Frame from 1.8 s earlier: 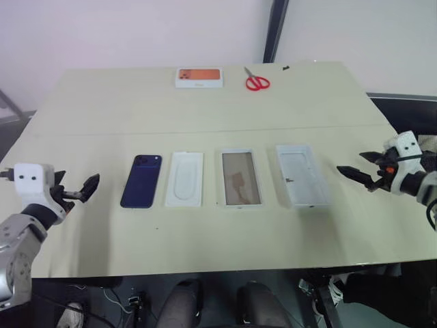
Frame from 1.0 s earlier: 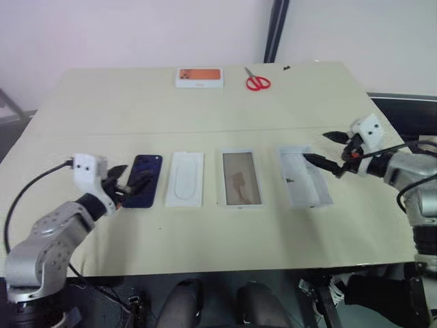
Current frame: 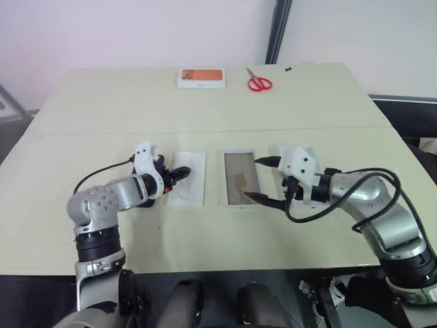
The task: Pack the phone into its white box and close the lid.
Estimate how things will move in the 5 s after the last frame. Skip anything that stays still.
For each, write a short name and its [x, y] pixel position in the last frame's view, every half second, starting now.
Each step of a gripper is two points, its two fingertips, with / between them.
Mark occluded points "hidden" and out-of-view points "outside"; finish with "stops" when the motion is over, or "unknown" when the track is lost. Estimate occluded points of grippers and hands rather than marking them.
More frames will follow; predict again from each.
white insert tray: [187, 179] [203, 177] [219, 174] [234, 172] [243, 177] [243, 178] [241, 178] [240, 177] [240, 178] [225, 181] [199, 185]
white box base: [243, 178] [245, 178] [246, 178] [247, 178] [246, 178] [243, 178] [241, 178] [240, 178] [240, 178] [225, 182] [199, 186]
left gripper: [190, 169]/[180, 176] [203, 169]/[195, 174] [215, 170]/[211, 173] [228, 169]/[226, 171] [239, 160]/[229, 167] [213, 182]/[201, 177] [186, 208]/[175, 189] [186, 209]/[175, 190] [186, 211]/[175, 191] [173, 211]/[158, 194] [143, 206]/[125, 192]
right gripper: [243, 193]/[254, 161] [251, 190]/[263, 159] [259, 188]/[272, 158] [265, 186]/[279, 157] [261, 181]/[275, 155] [246, 174]/[254, 159] [231, 167]/[233, 163] [237, 200]/[239, 183] [241, 216]/[242, 200] [225, 211]/[226, 208] [200, 201]/[201, 194]

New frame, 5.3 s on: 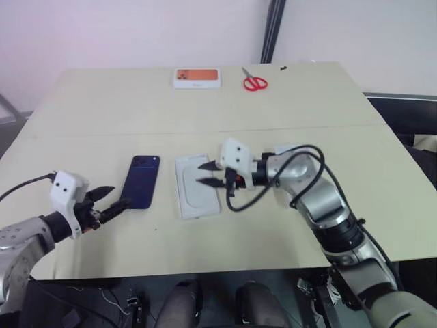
dark blue phone: [141, 181] [140, 182] [139, 183] [142, 182] [141, 179] [142, 177] [142, 179] [139, 184] [150, 191] [148, 188] [147, 185]
left gripper: [132, 200]/[115, 187] [131, 182]/[107, 181] [143, 181]/[125, 185] [146, 182]/[133, 186] [146, 179]/[138, 184] [145, 175]/[140, 181] [147, 176]/[142, 181] [145, 181]/[139, 186] [151, 184]/[145, 189] [148, 180]/[142, 187] [144, 175]/[135, 185]
right gripper: [195, 180]/[198, 167] [166, 180]/[166, 177] [151, 185]/[151, 182] [153, 186]/[153, 183] [154, 187]/[154, 184] [153, 185]/[153, 182] [164, 180]/[164, 177] [178, 178]/[178, 176] [184, 177]/[184, 174] stops

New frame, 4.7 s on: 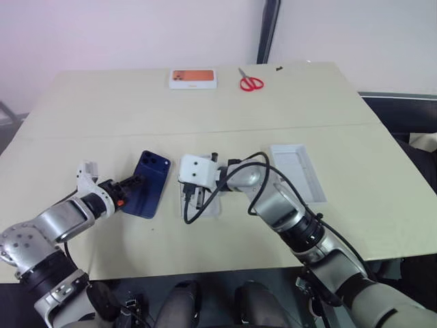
dark blue phone: [146, 184] [148, 186] [153, 186] [155, 187] [155, 187] [158, 187] [160, 188] [161, 189] [160, 188] [155, 186] [152, 185]
white insert tray: [197, 186] [201, 185] [202, 185] [202, 185] [202, 185] [203, 185] [210, 183] stops
white box base: [197, 187] [201, 186] [202, 186] [202, 186] [202, 186] [203, 186] [210, 184] stops
left gripper: [144, 178]/[138, 184] [145, 174]/[133, 186] [146, 179]/[133, 191] [152, 184]/[137, 194] [156, 188]/[141, 195] [157, 191]/[146, 197] [158, 191]/[150, 197] [160, 190]/[151, 197] [160, 189]/[151, 196] [159, 181]/[149, 196] [155, 179]/[145, 194]
right gripper: [183, 178]/[183, 175] [182, 179]/[182, 176] [179, 179]/[179, 176] [171, 181]/[171, 178] [166, 186]/[166, 183] [165, 191]/[165, 188] [174, 189]/[174, 186] [178, 191]/[177, 189] [174, 194]/[174, 191] [172, 194]/[172, 191] [171, 195]/[170, 192]

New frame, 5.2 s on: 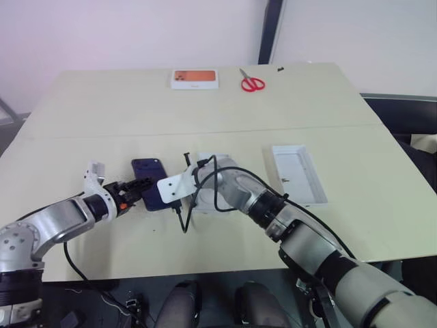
dark blue phone: [152, 185] [155, 182] [172, 179] [193, 177] [214, 175] [205, 171] [209, 178] [212, 182] [212, 184] [214, 183] [231, 185]
white box base: [212, 184] [212, 184] [212, 184] [211, 183] [211, 183] [211, 182] [212, 185] [212, 185] [212, 185] [214, 184] [231, 186]
left gripper: [153, 180]/[143, 193] [150, 187]/[147, 191] [166, 183]/[163, 188] [185, 181]/[182, 186] [203, 179]/[201, 183] [195, 174]/[192, 178] [200, 179]/[197, 182] [193, 176]/[188, 181] [174, 173]/[171, 175] [193, 183]/[192, 185] [213, 188]/[211, 189]
right gripper: [171, 195]/[170, 193] [173, 195]/[172, 192] [195, 189]/[194, 187] [221, 183]/[221, 181] [247, 176]/[248, 175] [247, 180]/[248, 179] [247, 183]/[247, 181] [247, 181]/[247, 179] [247, 175]/[247, 173] [240, 183]/[241, 180] [248, 185]/[248, 182]

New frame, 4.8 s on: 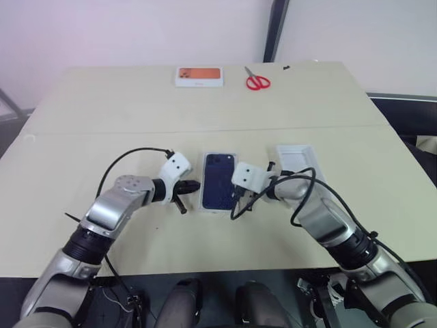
dark blue phone: [219, 182] [249, 190] [252, 191] [256, 192] [257, 193] [256, 192] [254, 192] [252, 192] [255, 191] stops
white box base: [219, 183] [249, 191] [252, 192] [256, 193] [257, 194] [256, 194] [254, 193] [252, 193] [255, 193] stops
white box lid with blue phone picture: [303, 176] [306, 177] [306, 177] [307, 178] [301, 176] [261, 171] [221, 165] [219, 185] [241, 193] [245, 196] [247, 193]
left gripper: [201, 184]/[199, 187] [230, 192]/[229, 193] [221, 193]/[220, 194] [213, 193]/[211, 194] [204, 197]/[203, 199] [195, 186]/[194, 187] [186, 174]/[184, 176] [205, 180]/[204, 182] [235, 181]/[234, 183] [215, 188]/[213, 190] [218, 187]/[217, 188]
right gripper: [236, 184]/[236, 181] [266, 187]/[266, 184] [268, 186]/[275, 180] [270, 186]/[283, 176] [268, 181]/[284, 173] [241, 176]/[251, 172] [214, 172]/[218, 172] [214, 173]/[222, 178] [265, 164]/[281, 152] [275, 175]/[280, 170] [271, 183]/[272, 181]

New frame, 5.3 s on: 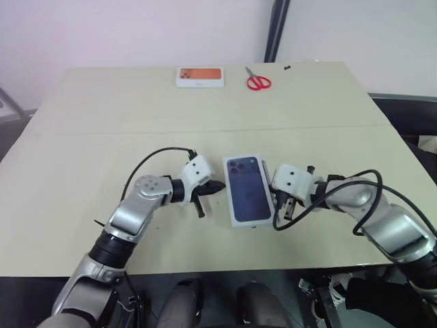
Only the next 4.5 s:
white box lid with blue phone picture: [249, 191] [252, 189] [255, 189] [255, 189] [256, 189] [257, 190] [259, 191] stops
left gripper: [226, 184]/[225, 186] [229, 182]/[228, 184] [232, 182]/[231, 183] [233, 182]/[231, 183] [233, 182]/[232, 184] [234, 183]/[232, 184] [238, 176]/[237, 178] [241, 171]/[240, 172] [207, 171]/[205, 172] [156, 168]/[155, 170]
right gripper: [269, 187]/[270, 185] [272, 185]/[273, 183] [275, 185]/[276, 183] [275, 186]/[276, 184] [276, 188]/[276, 186] [280, 188]/[281, 186] [280, 197]/[281, 195] [275, 203]/[276, 202] [292, 179]/[293, 178] [310, 154]/[311, 153]

